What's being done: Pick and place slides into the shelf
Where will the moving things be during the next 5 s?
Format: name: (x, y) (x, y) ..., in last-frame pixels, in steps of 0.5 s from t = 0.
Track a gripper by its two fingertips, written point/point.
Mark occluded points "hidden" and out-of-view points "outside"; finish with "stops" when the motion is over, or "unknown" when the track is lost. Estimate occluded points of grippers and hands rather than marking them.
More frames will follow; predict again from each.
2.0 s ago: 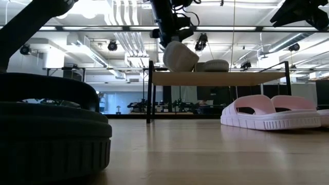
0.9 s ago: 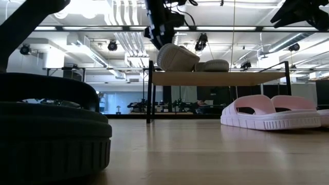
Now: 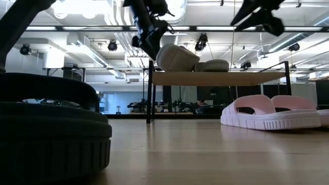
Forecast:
robot's left gripper: (155, 59)/(159, 57) (154, 59)/(157, 56) (159, 57)/(162, 53) (159, 61)/(161, 57) (159, 63)/(161, 59) (162, 60)/(164, 56) (163, 69)/(165, 65) (163, 70)/(166, 66) (165, 67)/(167, 62) (163, 59)/(166, 55) (163, 63)/(165, 59)
robot's right gripper: (232, 26)/(235, 31) (207, 25)/(210, 28) (198, 51)/(200, 52) (197, 57)/(198, 57) (192, 57)/(192, 57) (205, 53)/(205, 53) (203, 61)/(203, 61) (195, 68)/(195, 68) (191, 63)/(191, 63) (193, 59)/(193, 59) (193, 58)/(193, 58)

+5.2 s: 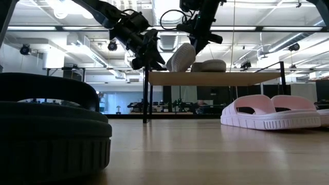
beige slide sandal: (181, 59) (177, 58) (173, 58) (172, 58) (171, 58) (169, 59) (166, 59) (165, 60) (167, 62) (168, 63) (171, 64)
robot's left gripper: (162, 68)/(165, 63) (167, 63)/(170, 58) (164, 61)/(167, 59) (161, 56)/(164, 58) (167, 55)/(170, 56) (169, 63)/(170, 63) (160, 57)/(160, 57) (163, 62)/(163, 62) (163, 62)/(166, 65) (155, 48)/(161, 50) (142, 48)/(148, 50)
robot's right gripper: (192, 57)/(192, 57) (189, 60)/(189, 60) (189, 57)/(189, 57) (189, 57)/(190, 57) (189, 56)/(193, 57) (190, 56)/(195, 57) (190, 56)/(195, 57) (180, 42)/(182, 44) (180, 44)/(181, 45) (184, 50)/(186, 50) (185, 58)/(187, 59)

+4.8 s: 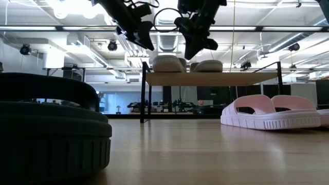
robot's left gripper: (148, 47)/(153, 49) (140, 47)/(146, 48) (139, 50)/(144, 51) (141, 51)/(147, 50) (150, 47)/(151, 41) (154, 56)/(154, 55) (170, 63)/(170, 63) (179, 71)/(179, 71) (179, 55)/(179, 55) (149, 48)/(149, 48) (136, 67)/(136, 67)
robot's right gripper: (187, 58)/(188, 59) (183, 59)/(185, 59) (184, 60)/(186, 61) (188, 53)/(190, 54) (193, 55)/(194, 55) (195, 56)/(196, 56) (198, 56)/(199, 57) (201, 53)/(202, 53) (227, 52)/(228, 52) (231, 73)/(231, 73) (220, 75)/(220, 75)

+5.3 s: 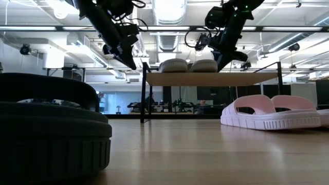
beige slide sandal: (173, 66) (172, 66) (172, 66) (172, 66) (172, 66) (172, 66) (172, 66) (171, 66) (166, 66) stops
robot's right gripper: (215, 73)/(215, 73) (221, 74)/(221, 74) (216, 67)/(216, 67) (199, 72)/(199, 72) (189, 76)/(189, 76) (186, 74)/(186, 74) (201, 63)/(201, 63) (219, 79)/(219, 79) (206, 79)/(206, 79) (220, 75)/(220, 75) (222, 68)/(222, 68)

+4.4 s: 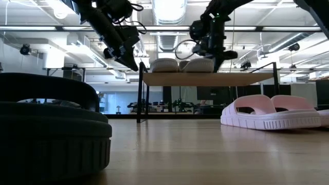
robot's left gripper: (137, 70)/(137, 70) (137, 70)/(137, 70) (137, 70)/(137, 70) (137, 70)/(137, 70) (125, 76)/(125, 76) (119, 74)/(120, 73) (108, 69)/(109, 67) (71, 45)/(71, 45) (45, 41)/(45, 41) (49, 71)/(51, 52) (42, 114)/(43, 92)
robot's right gripper: (213, 76)/(213, 76) (225, 66)/(225, 66) (215, 73)/(215, 73) (208, 71)/(208, 71) (220, 69)/(220, 69) (230, 43)/(230, 43) (257, 42)/(261, 46) (238, 40)/(241, 46) (244, 44)/(247, 51) (268, 29)/(270, 40) (278, 25)/(280, 35)

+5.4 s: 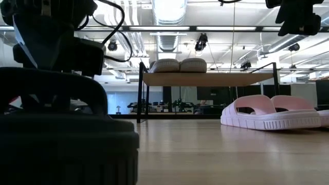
black slide sandal: (62, 132) (81, 118) (149, 115) (201, 113) (206, 111) (204, 113) (203, 114) (210, 115) (214, 115) stops
pink slide sandal: (268, 114) (268, 114) (268, 114) (268, 114) (269, 114) (269, 114) (269, 114) (269, 114) (274, 114) (277, 115) (277, 115)
robot's left gripper: (42, 98)/(42, 68) (48, 46)/(48, 44) (143, 69)/(143, 69) (180, 88)/(180, 88) (169, 96)/(172, 93) (152, 78)/(155, 70) (147, 105)/(147, 105) (150, 122)/(150, 122) (182, 125)/(182, 125) (140, 81)/(140, 81) (85, 80)/(95, 79)
robot's right gripper: (278, 25)/(280, 35) (279, 29)/(282, 38) (278, 30)/(280, 39) (277, 30)/(280, 39) (278, 30)/(280, 39) (280, 32)/(282, 40) (278, 37)/(281, 44) (279, 38)/(282, 45) (280, 39)/(283, 45) (281, 41)/(283, 47) (277, 41)/(279, 46)

